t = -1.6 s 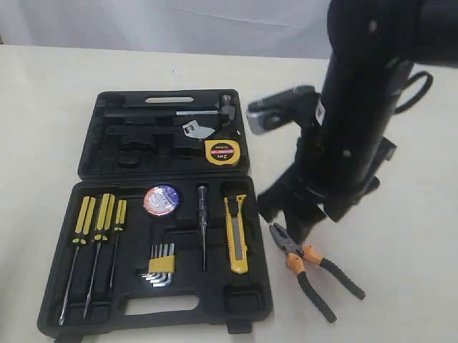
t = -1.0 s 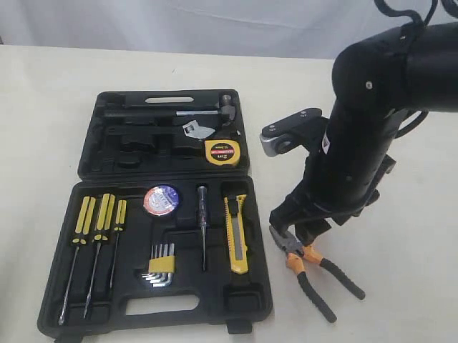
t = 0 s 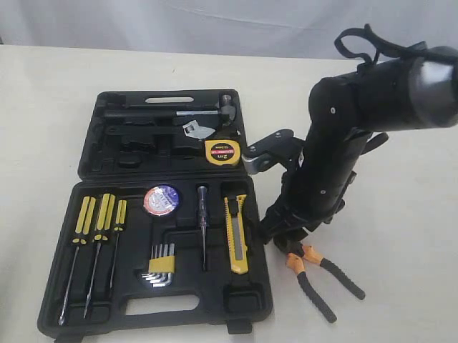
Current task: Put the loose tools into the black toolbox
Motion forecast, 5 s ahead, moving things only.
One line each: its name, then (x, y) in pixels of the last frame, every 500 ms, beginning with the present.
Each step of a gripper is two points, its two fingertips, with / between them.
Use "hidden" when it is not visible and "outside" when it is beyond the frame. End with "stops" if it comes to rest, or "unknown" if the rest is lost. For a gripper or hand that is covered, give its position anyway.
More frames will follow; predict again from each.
orange and black pliers: (315, 270) (318, 269) (327, 257) (342, 229) (301, 148) (167, 109) (104, 120) (93, 114) (87, 133) (94, 137) (104, 143)
robot's right gripper: (281, 249)/(307, 227) (279, 258)/(305, 236) (296, 244)/(311, 231) (305, 210)/(320, 195) (281, 130)/(296, 113) (159, 67)/(173, 50) (103, 101)/(114, 84) (89, 100)/(98, 84) (83, 126)/(92, 110) (91, 125)/(100, 109) (100, 146)/(117, 122)

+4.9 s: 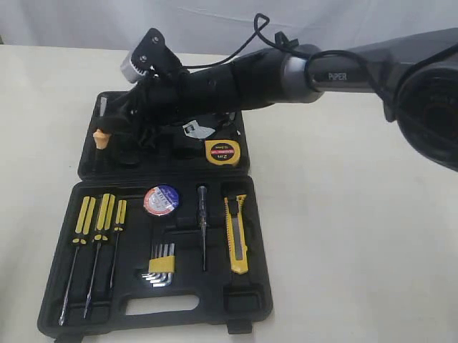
orange and black pliers: (100, 140) (117, 154) (135, 168) (135, 168) (135, 167) (134, 159) (135, 147) (139, 159) stops
robot's right gripper: (98, 136)/(110, 119) (112, 165)/(133, 141) (143, 161)/(163, 135) (140, 186)/(159, 157) (139, 193)/(157, 165) (140, 185)/(153, 164) (141, 170)/(150, 147) (140, 176)/(152, 145) (128, 146)/(149, 125) (140, 139)/(140, 139) (145, 85)/(145, 85)

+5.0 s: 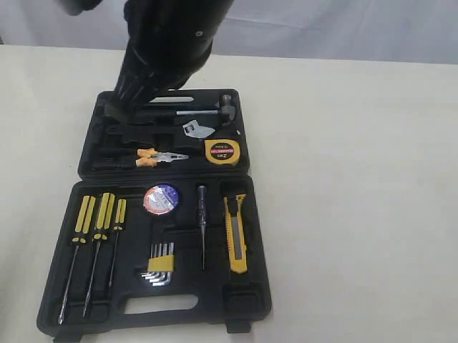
black plastic toolbox: (157, 214) (157, 214) (157, 214) (157, 214) (157, 214) (157, 214) hidden (190, 190) (218, 187) stops
robot's right gripper: (145, 85)/(145, 85) (130, 213)/(130, 212) (113, 337)/(125, 301) outside/(122, 314) outside/(135, 314) outside/(137, 329) (165, 296)/(165, 275) (163, 159)/(163, 144) (217, 116)/(218, 106) (217, 124)/(219, 115) (220, 123)/(227, 90)

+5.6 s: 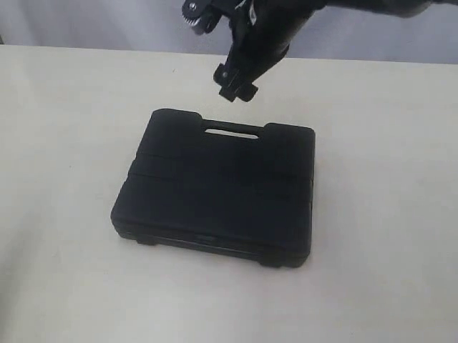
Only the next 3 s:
robot's right gripper: (228, 89)/(259, 37) (345, 132)/(366, 119) (415, 84)/(415, 83) outside outside stops

